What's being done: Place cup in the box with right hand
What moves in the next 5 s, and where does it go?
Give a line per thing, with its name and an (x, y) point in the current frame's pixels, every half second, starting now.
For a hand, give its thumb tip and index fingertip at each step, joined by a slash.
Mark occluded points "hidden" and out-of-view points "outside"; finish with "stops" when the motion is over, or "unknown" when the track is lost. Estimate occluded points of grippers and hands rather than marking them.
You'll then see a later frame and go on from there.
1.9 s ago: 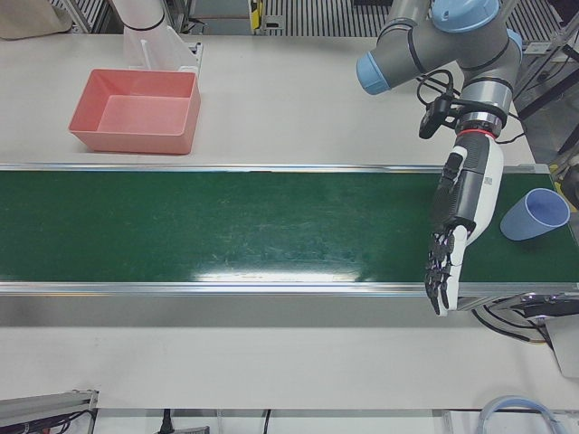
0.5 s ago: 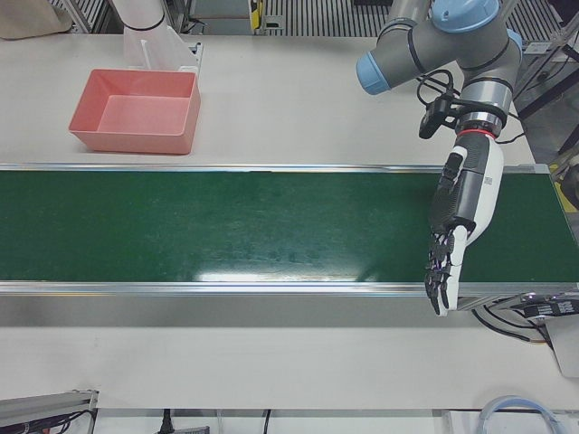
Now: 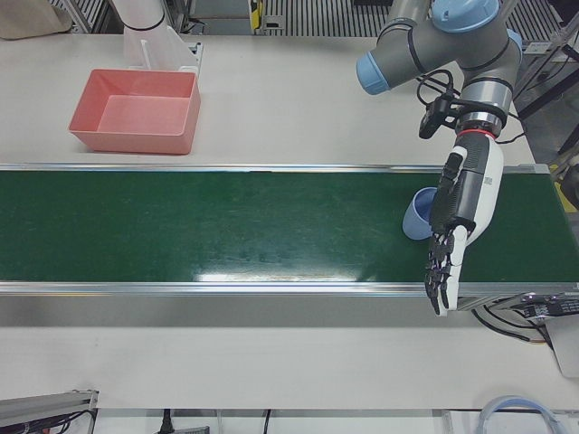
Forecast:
blue plastic cup: (426, 213) (398, 213) (370, 213) (342, 213) (312, 212) (282, 212) (251, 212) (222, 212) (195, 212) (169, 212) (133, 212)

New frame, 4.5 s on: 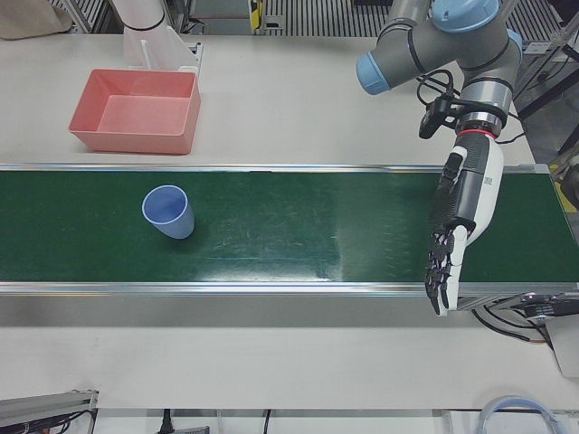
blue plastic cup: (168, 212) (131, 212) (94, 212) (63, 211) (36, 211) (22, 211) hidden hidden hidden hidden hidden

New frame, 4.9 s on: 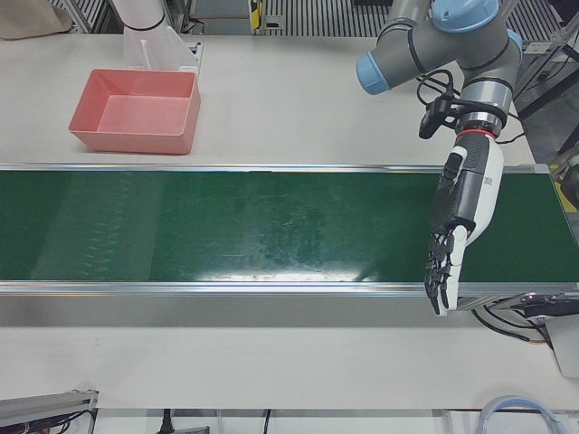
blue plastic cup: hidden hidden hidden hidden hidden hidden hidden (33, 80) (59, 82) (107, 100) (136, 121)
left robot hand: outside outside outside outside outside outside outside (20, 63)/(36, 72) (51, 52)/(72, 67) (76, 25)/(107, 61) (73, 5)/(109, 60)

